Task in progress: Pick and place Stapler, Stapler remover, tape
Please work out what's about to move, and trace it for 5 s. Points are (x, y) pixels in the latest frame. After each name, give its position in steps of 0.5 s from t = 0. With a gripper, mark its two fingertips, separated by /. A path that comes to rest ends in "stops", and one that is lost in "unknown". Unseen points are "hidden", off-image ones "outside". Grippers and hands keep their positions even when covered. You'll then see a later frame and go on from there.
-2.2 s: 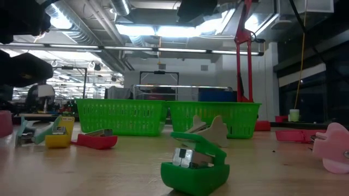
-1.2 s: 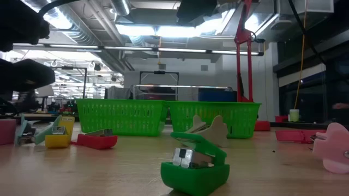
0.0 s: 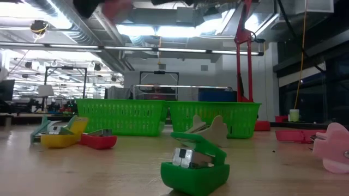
pink tape roll: (116, 7) hidden hidden hidden hidden (180, 32) (211, 65) (217, 77) (215, 81) (220, 80) (223, 81)
robot's left gripper: outside outside outside outside outside (127, 2)/outside (125, 5)/outside stops
robot's right gripper: outside outside outside outside outside (179, 34)/(178, 35) (211, 71)/(210, 71) (213, 76)/(210, 76) (216, 76)/(212, 77) (214, 76)/(213, 76) (217, 77)/(217, 77)

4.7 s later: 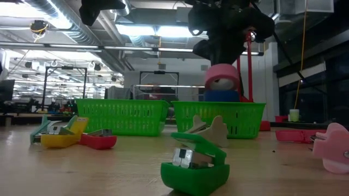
robot's left gripper: (125, 6)/outside (125, 6)/outside (125, 5)/outside (125, 6)/outside (111, 13)/(110, 1) (35, 49)/(42, 38) outside outside outside outside outside
robot's right gripper: (215, 77)/(215, 77) (217, 77)/(217, 77) (213, 53)/(213, 53) (219, 33)/(216, 36) (257, 36)/(254, 40) (282, 71)/(279, 74) (277, 58)/(273, 62) (282, 55)/(278, 58) (295, 56)/(289, 58) stops

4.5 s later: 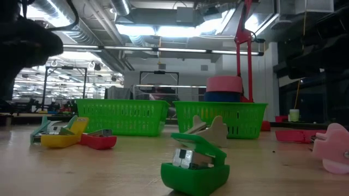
red staple remover: hidden hidden hidden hidden (63, 27) (94, 36) (112, 52) (111, 80) (111, 108) (110, 125) (110, 126)
robot's left gripper: outside outside outside outside (64, 33)/(64, 26) (103, 26)/(103, 20) (118, 68)/(118, 64) (115, 103)/(113, 103) (116, 114)/(114, 114) (116, 118)/(112, 119) (117, 116)/(112, 117)
robot's right gripper: (300, 56)/(293, 58) (298, 56)/(291, 58) (293, 57)/(287, 60) stops

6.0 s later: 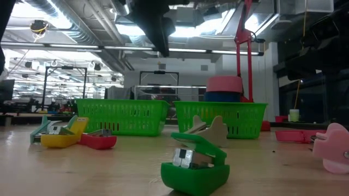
yellow stapler: (64, 135) (64, 135) (64, 135) (64, 135) (61, 134) (60, 131) hidden hidden hidden (154, 14) (155, 52)
mint green staple remover: (51, 131) (51, 131) (51, 131) (51, 131) (45, 131) stops
robot's left gripper: (167, 56)/(163, 52) (130, 55)/(118, 50) (82, 60)/(59, 57) (70, 130)/(45, 130) (70, 147)/(48, 147) (67, 146)/(52, 147) (93, 101)/(80, 101) outside outside (171, 17)/(171, 12) (170, 51)/(170, 49)

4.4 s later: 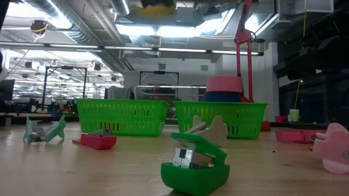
yellow stapler: (153, 8) (159, 38) (141, 107) (140, 125) stops
robot's left gripper: (171, 11)/(170, 6) (169, 41)/(169, 39) (148, 103)/(148, 103) (154, 117)/(153, 118) (154, 117)/(153, 118) (156, 108)/(155, 108) (160, 82)/(159, 80) (154, 42)/(146, 38) (124, 24)/(107, 17) (106, 84)/(69, 79) (108, 136)/(66, 142)

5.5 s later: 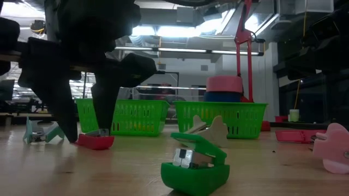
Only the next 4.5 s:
red stapler: (95, 140) (149, 140) (156, 140) (156, 140) (156, 140) (150, 140) (145, 86) (139, 32) (136, 13) (135, 32)
beige staple remover: (208, 132) (208, 132) (210, 132) (210, 132) (235, 131) stops
robot's left gripper: (106, 136)/(77, 141) (93, 140)/(92, 140) (110, 135)/(108, 135) (149, 122)/(132, 123) (162, 139)/(149, 146) (152, 149)/(147, 151) (145, 143)/(141, 144) (164, 31)/(162, 29) (141, 11)/(140, 9) (138, 68)/(137, 67)

